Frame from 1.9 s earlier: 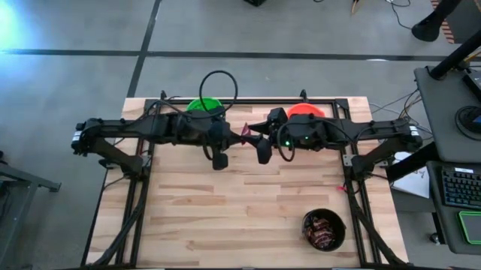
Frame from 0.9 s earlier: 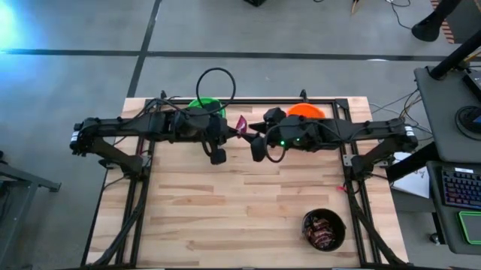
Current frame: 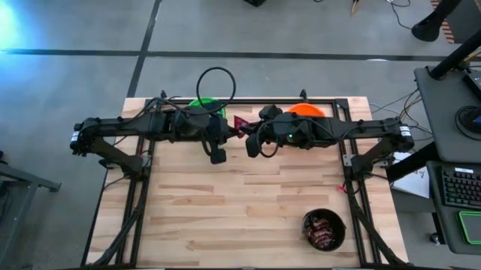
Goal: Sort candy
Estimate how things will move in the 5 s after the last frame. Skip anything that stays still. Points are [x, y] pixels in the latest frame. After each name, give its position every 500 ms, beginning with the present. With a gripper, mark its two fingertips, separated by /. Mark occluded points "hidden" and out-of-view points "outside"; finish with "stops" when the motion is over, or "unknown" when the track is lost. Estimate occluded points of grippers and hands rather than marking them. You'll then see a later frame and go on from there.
red candy packet: [241, 126] [256, 121] hidden hidden [308, 123] stops
robot's left gripper: [240, 133]/[240, 133] [228, 121]/[228, 122] [214, 123]/[215, 125] [208, 122]/[209, 124] [208, 121]/[208, 124] [207, 121]/[208, 124] [197, 119]/[198, 122] [175, 119]/[176, 122] [176, 128]/[177, 129] [180, 134]/[181, 136] [186, 138]/[187, 139]
robot's right gripper: [242, 126]/[243, 125] [256, 120]/[256, 120] [291, 107]/[291, 107] [305, 100]/[305, 99] [307, 102]/[309, 101] [305, 104]/[311, 100] [305, 106]/[311, 102] [309, 105]/[314, 102] [306, 110]/[311, 106] stops

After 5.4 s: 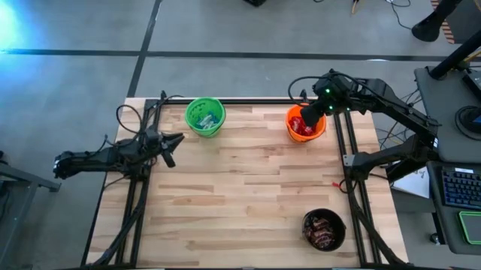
robot's right gripper: [307, 109]/[311, 107] [309, 111]/[313, 108] [314, 110]/[317, 107] [339, 103]/[341, 101] [364, 118]/[365, 115] [339, 124]/[339, 122] [319, 129]/[320, 127] [308, 138]/[309, 136] [305, 145]/[305, 142] [303, 148]/[303, 145] [302, 149]/[302, 146]

